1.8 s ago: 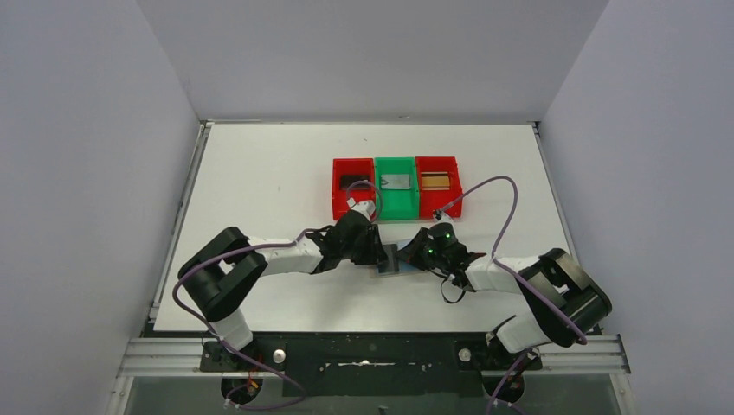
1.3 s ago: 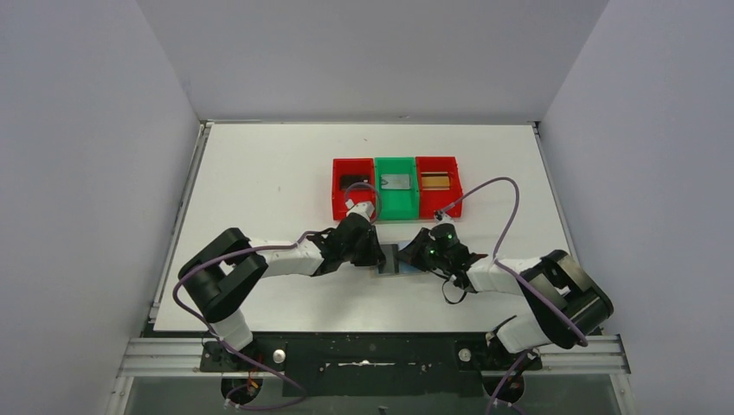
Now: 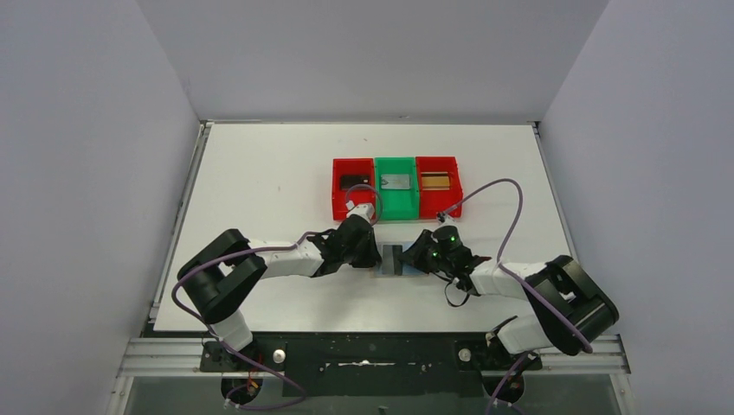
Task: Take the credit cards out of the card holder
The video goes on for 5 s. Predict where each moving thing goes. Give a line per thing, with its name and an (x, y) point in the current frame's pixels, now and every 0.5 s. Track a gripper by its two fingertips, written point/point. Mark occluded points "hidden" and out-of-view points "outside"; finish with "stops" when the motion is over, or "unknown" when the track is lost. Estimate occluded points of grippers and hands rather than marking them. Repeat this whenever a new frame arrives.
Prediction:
black credit card: (393, 260) (400, 257) (406, 254) (407, 244) (402, 233) (396, 227) hidden hidden hidden hidden hidden
robot's left gripper: (377, 260)/(378, 260) (378, 261)/(378, 261) (375, 263)/(377, 263) (361, 245)/(376, 246) (291, 228)/(313, 223) (272, 233)/(299, 228) (259, 229)/(288, 223) stops
robot's right gripper: (402, 257)/(404, 258) (398, 256)/(399, 256) (413, 250)/(413, 250) (417, 241)/(417, 241) (403, 237)/(403, 237) (381, 208)/(381, 208) (357, 181)/(357, 181) (352, 187)/(352, 187) (358, 184)/(358, 184) (359, 187)/(359, 179) (359, 187)/(360, 173)

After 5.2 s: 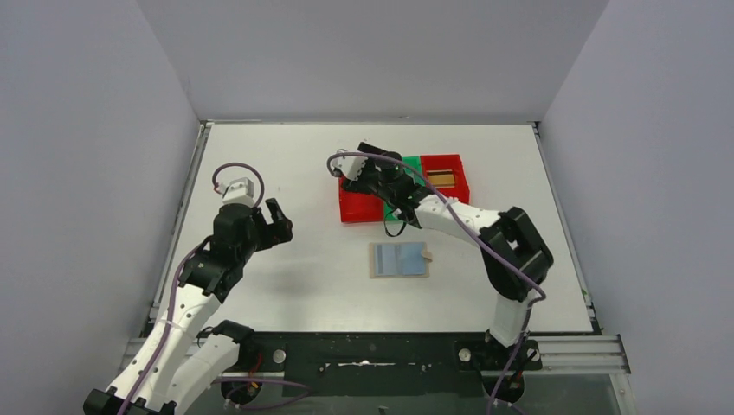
robot's left gripper: (260, 229)/(288, 223) (259, 229)/(287, 222) (261, 229)/(289, 223) (261, 229)/(289, 223) (263, 229)/(291, 223) (326, 237)/(347, 238) (358, 247)/(377, 247) (376, 247)/(392, 248) (378, 251)/(390, 251) (379, 253)/(391, 252) (384, 251)/(395, 251)
robot's right gripper: (357, 172)/(367, 152) (382, 219)/(405, 217) (378, 246)/(400, 245) (376, 251)/(394, 250) (379, 250)/(387, 250) (385, 244)/(390, 246) (391, 246)/(393, 247) (392, 245)/(394, 247) (395, 245)/(398, 248) stops

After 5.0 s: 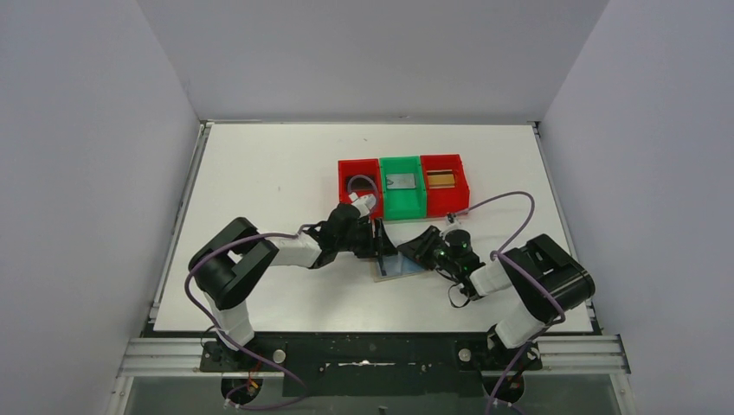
robot's left gripper: (384, 252)/(395, 252) (385, 252)/(393, 253) (384, 251)/(396, 251) (396, 248)/(403, 249) (406, 255)/(414, 255) (387, 234)/(401, 235) (370, 255)/(380, 255) (376, 259)/(384, 259) (376, 262)/(382, 262) stops
robot's right gripper: (401, 247)/(404, 250) (405, 248)/(408, 250) (408, 249)/(409, 250) (410, 242)/(414, 244) (446, 233)/(455, 239) (429, 245)/(439, 250) (400, 247)/(409, 249) (397, 255)/(405, 256) (395, 257)/(400, 258) (397, 257)/(399, 257) (401, 256)/(401, 256)

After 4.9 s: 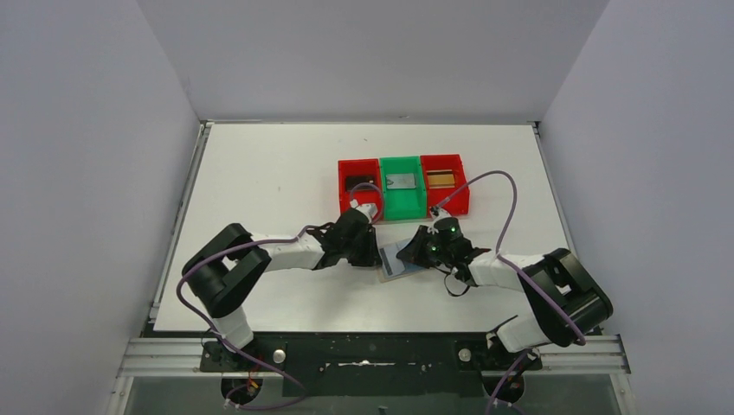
robot's left gripper: (378, 261)/(378, 261) (378, 261)/(378, 261) (378, 253)/(384, 254) (387, 257)/(392, 257) (386, 258)/(389, 258) (384, 258)/(386, 258) (383, 258)/(384, 258) (380, 257)/(381, 257) (379, 257)/(380, 257) (379, 252)/(387, 253) (386, 263)/(393, 264)

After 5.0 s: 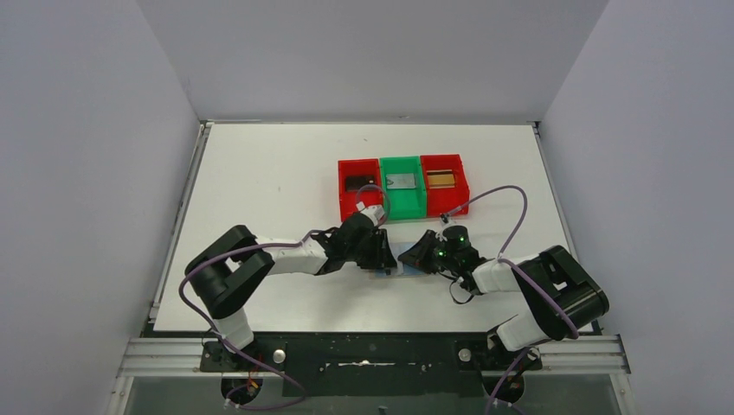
silver card with black stripe: (393, 259) (393, 259) (398, 259) (400, 259) (406, 257) (410, 256) (408, 258) (402, 258) (404, 255) (401, 255) (399, 244)
robot's left gripper: (386, 263)/(393, 264) (384, 264)/(388, 264) (382, 263)/(386, 263) (382, 263)/(385, 264) (382, 263)/(384, 264) (373, 261)/(380, 262) (368, 264)/(378, 265) (377, 266)/(380, 267) (376, 267)/(377, 267) (367, 255)/(383, 256) (352, 243)/(368, 243)
robot's right gripper: (401, 257)/(402, 258) (403, 258)/(403, 258) (409, 256)/(409, 256) (405, 256)/(408, 257) (407, 254)/(407, 254) (417, 253)/(417, 253) (413, 254)/(413, 254) (406, 255)/(406, 255) (408, 252)/(408, 252) (407, 252)/(407, 252) (403, 241)/(403, 241)

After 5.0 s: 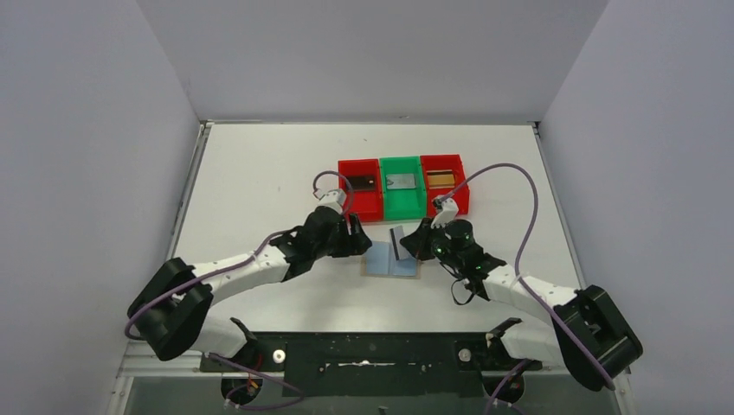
silver card with black stripe: (399, 243) (420, 189) (411, 187) hidden hidden hidden hidden hidden hidden hidden (400, 181)
robot's left gripper: (351, 243)/(368, 242) (291, 224)/(317, 218) (268, 225)/(299, 221) (263, 226)/(295, 222) (262, 227)/(294, 222) (262, 227)/(293, 222) (261, 227)/(293, 222) (261, 227)/(293, 222) (261, 227)/(293, 222) (262, 228)/(293, 222) (268, 230)/(298, 226)
robot's right gripper: (403, 240)/(403, 240) (425, 196)/(425, 196) (418, 186)/(418, 186) (410, 182)/(410, 182) (405, 176)/(405, 176) (401, 176)/(401, 176) (402, 182)/(402, 182) (400, 174)/(400, 173) (401, 181)/(401, 176) (401, 184)/(402, 174) (408, 165)/(428, 153)

